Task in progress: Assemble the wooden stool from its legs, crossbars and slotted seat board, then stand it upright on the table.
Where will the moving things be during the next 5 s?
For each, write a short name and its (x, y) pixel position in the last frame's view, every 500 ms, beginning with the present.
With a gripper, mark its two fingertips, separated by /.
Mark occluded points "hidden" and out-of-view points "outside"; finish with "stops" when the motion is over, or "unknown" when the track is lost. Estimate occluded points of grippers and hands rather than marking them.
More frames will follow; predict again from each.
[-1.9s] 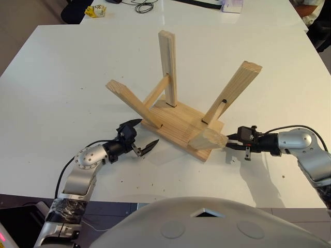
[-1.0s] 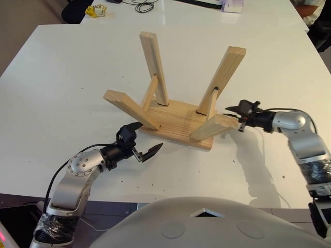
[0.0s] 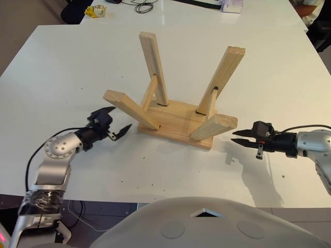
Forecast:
wooden stool: (175, 104) (182, 104) (188, 104) (194, 104) (193, 103) (192, 102) (190, 101) (187, 99) (189, 103) (187, 110) (180, 112)
left gripper: (116, 107)/(132, 124) (128, 118)/(143, 132) (140, 129)/(155, 141) (153, 139)/(167, 149) (151, 138)/(165, 147) (150, 136)/(164, 146) (149, 135)/(162, 144) (148, 134)/(160, 142) (142, 137)/(155, 146) (139, 122)/(149, 128) (117, 113)/(128, 121)
right gripper: (232, 133)/(231, 139) (235, 134)/(233, 142) (237, 135)/(235, 145) (239, 136)/(237, 147) (234, 134)/(231, 145) (228, 132)/(224, 142) (225, 132)/(221, 141) (223, 132)/(218, 141) (233, 145)/(230, 154) (240, 142)/(238, 148) (248, 132)/(246, 140)

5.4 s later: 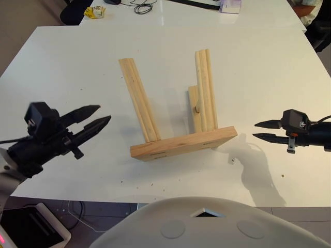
wooden stool: (175, 113) (175, 113) (177, 113) (181, 110) (184, 107) (185, 108) (190, 108) (199, 107) (209, 107) (200, 119) (196, 112)
left gripper: (100, 106)/(111, 116) (125, 158)/(130, 168) (138, 157)/(145, 167) (143, 153)/(150, 162) (140, 145)/(146, 155) (142, 145)/(150, 153) (143, 144)/(150, 150) (141, 143)/(146, 147) (140, 141)/(142, 144) (130, 145)/(131, 147) (122, 130)/(123, 132)
right gripper: (254, 125)/(252, 134) (226, 140)/(223, 149) (219, 139)/(216, 150) (220, 138)/(217, 150) (220, 138)/(217, 150) (220, 139)/(217, 149) (225, 143)/(223, 151) (239, 148)/(235, 157) (253, 152)/(247, 163) (271, 143)/(270, 157) (271, 132)/(273, 144)

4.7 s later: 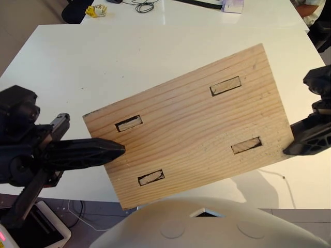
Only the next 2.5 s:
wooden stool: (191, 127) (199, 103) (194, 91) (184, 74) (186, 65) (185, 65)
left gripper: (125, 148)/(125, 150) (120, 118)/(121, 120) (118, 97)/(119, 100) (123, 99)/(124, 102) (136, 113)/(137, 115) (122, 114)/(124, 115)
right gripper: (280, 135)/(283, 152) (265, 130)/(266, 139) (260, 129)/(258, 131) (239, 109)/(237, 112) (230, 109)/(231, 114) (245, 111)/(233, 113)

